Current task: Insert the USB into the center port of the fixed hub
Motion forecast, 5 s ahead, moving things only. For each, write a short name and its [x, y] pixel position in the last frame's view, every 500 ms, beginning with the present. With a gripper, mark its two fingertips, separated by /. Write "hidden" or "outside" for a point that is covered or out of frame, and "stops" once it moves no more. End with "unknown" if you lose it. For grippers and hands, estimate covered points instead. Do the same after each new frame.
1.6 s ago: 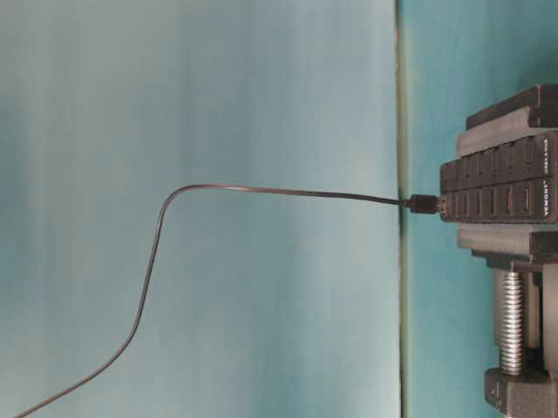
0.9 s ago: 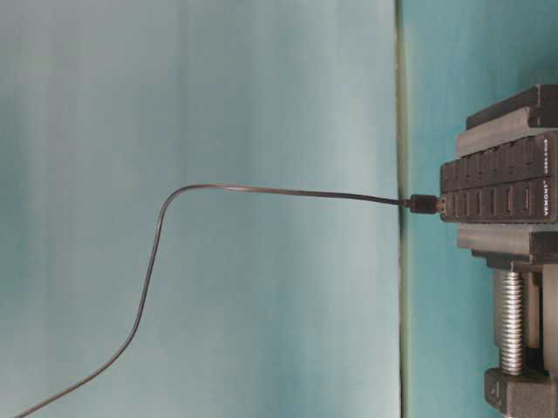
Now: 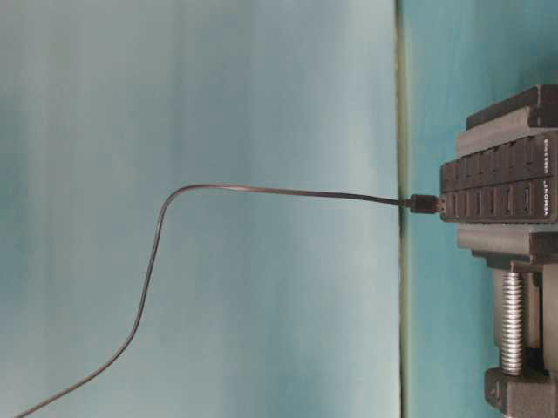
robot's right gripper: outside outside [308, 74]/[308, 74] [360, 127]/[360, 127] [375, 157]/[375, 157] [391, 171]/[391, 171] [394, 185]/[394, 185] [408, 194]/[382, 189] [418, 211]/[383, 202] [418, 225]/[386, 213] [420, 223]/[392, 213]

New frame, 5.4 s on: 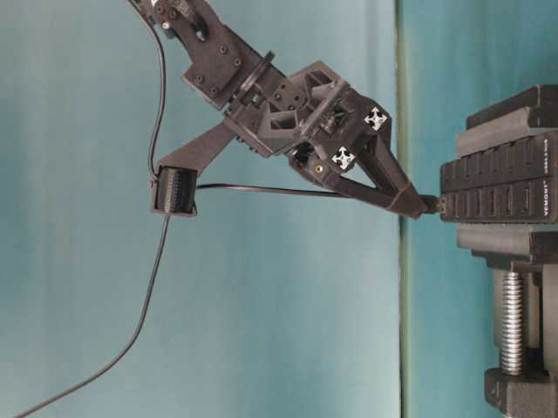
black USB plug with cable: [425, 205] [425, 205] [425, 205] [415, 210] [405, 210] [395, 208] [385, 206] [372, 206] [358, 206] [358, 206] [392, 205]
robot's right gripper: [415, 219]/[399, 214] [409, 216]/[404, 214] [410, 217]/[405, 215] [399, 223]/[394, 221] [382, 212]/[378, 211] [374, 216]/[371, 215] [364, 218]/[361, 217] [329, 222]/[326, 220] [331, 217]/[329, 215] [333, 219]/[331, 217] [366, 220]/[363, 218]

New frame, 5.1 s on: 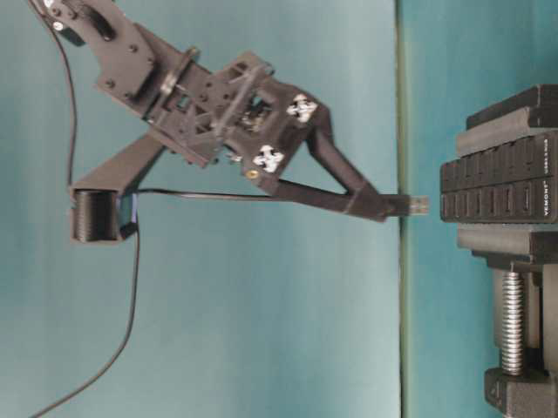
black USB plug with cable: [400, 205] [419, 204] [437, 203] [450, 203] [458, 204] [461, 204] stops
robot's right gripper: [377, 220]/[373, 219] [408, 220]/[403, 219] [415, 220]/[410, 219] [427, 220]/[423, 219] [438, 219]/[433, 219] [448, 219]/[443, 218] [462, 208]/[457, 207] [473, 205]/[467, 205] [480, 201]/[474, 200] [487, 204]/[469, 202] [495, 205]/[461, 202]

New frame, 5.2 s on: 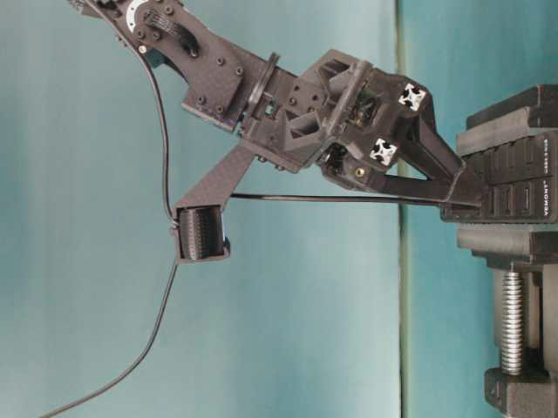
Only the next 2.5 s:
robot's right gripper: [494, 206]/[460, 203] [469, 209]/[437, 206] [445, 210]/[417, 206] [421, 191]/[396, 190] [405, 169]/[382, 171] [392, 163]/[371, 166]

